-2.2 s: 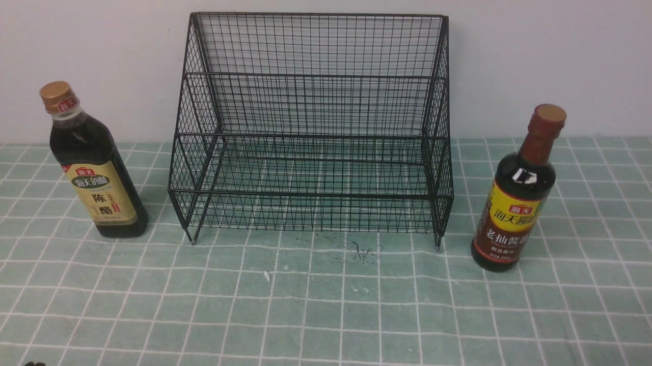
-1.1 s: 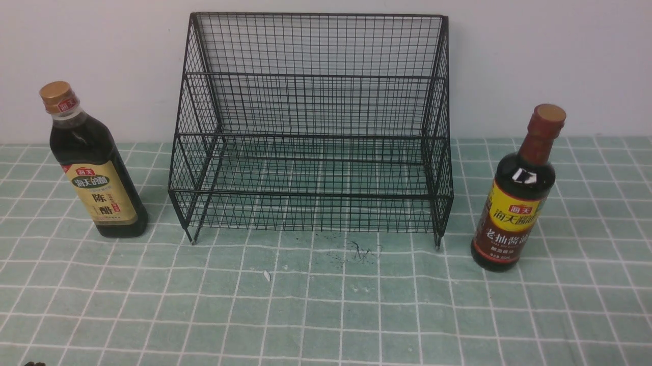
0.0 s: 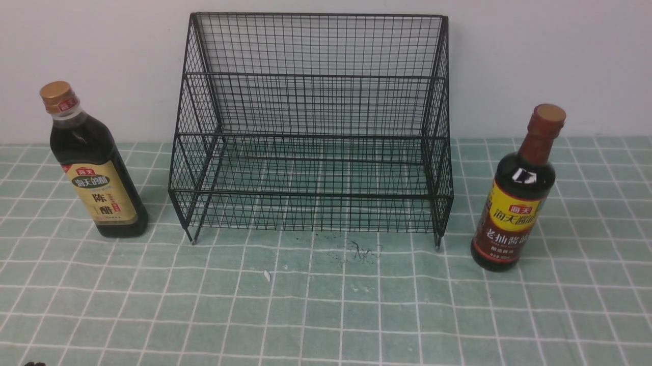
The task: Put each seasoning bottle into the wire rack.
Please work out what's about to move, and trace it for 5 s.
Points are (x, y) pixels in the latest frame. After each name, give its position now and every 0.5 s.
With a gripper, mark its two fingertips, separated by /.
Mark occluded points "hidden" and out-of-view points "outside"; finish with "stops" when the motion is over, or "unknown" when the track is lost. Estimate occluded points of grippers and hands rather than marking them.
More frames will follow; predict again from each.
soy sauce bottle with yellow and red label: (517, 195) (517, 195) (517, 195) (517, 195) (533, 195) (548, 142) (494, 43) (427, 39) (417, 96) (412, 119) (410, 119)
robot's right gripper: outside outside (545, 81)/(591, 73) (526, 104)/(569, 94) (514, 143)/(546, 136) (581, 59)/(611, 52) outside outside (399, 65)/(420, 60) (424, 32)/(462, 25) outside

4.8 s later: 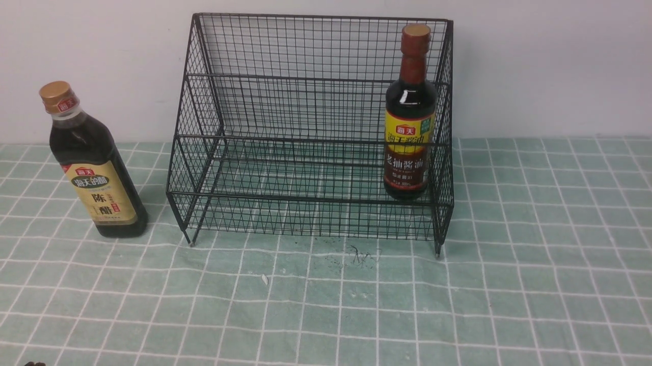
robot's left gripper: outside outside outside outside outside outside outside (9, 340)/(9, 340) outside outside outside

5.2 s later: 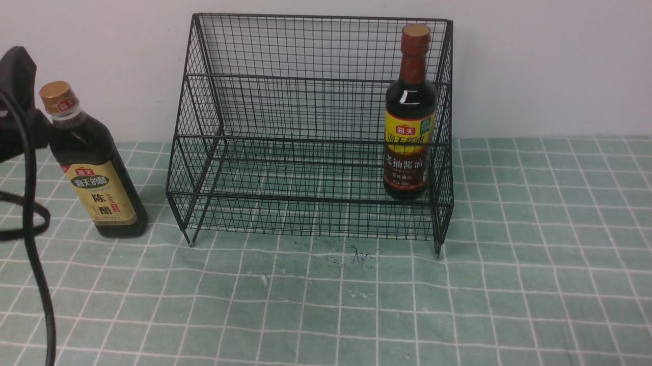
vinegar bottle with beige label: (95, 167) (95, 167) (95, 166) (96, 165) (96, 166) (95, 167) (95, 167) (77, 113) (55, 45) (104, 27) (176, 40)
robot's left gripper: outside outside outside/(4, 39) outside/(28, 57) outside/(32, 51) outside/(22, 38) (3, 92)/(61, 84) (21, 87)/(54, 83) outside outside outside

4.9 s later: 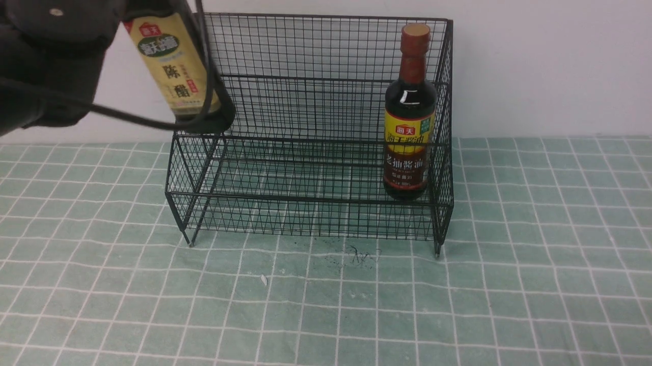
vinegar bottle with beige label: (168, 42) (194, 50) (212, 91) (219, 105) (222, 109) (231, 111) (242, 113) (247, 115) (238, 115) stops
robot's left gripper: outside outside outside (153, 8)/(184, 6) (174, 2)/(199, 2) (208, 2)/(233, 6) outside outside outside outside outside

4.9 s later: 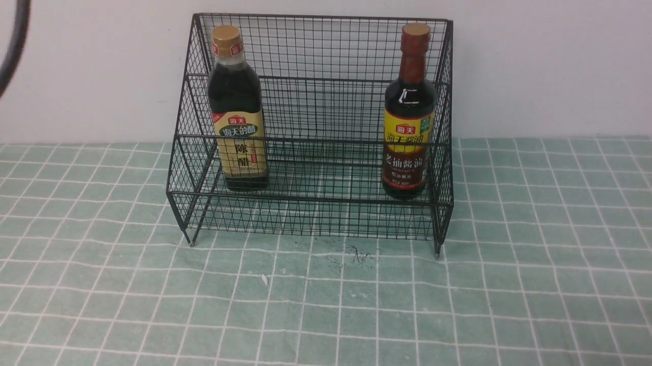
robot's left gripper: outside outside (117, 36)/(117, 36) outside outside outside outside stops

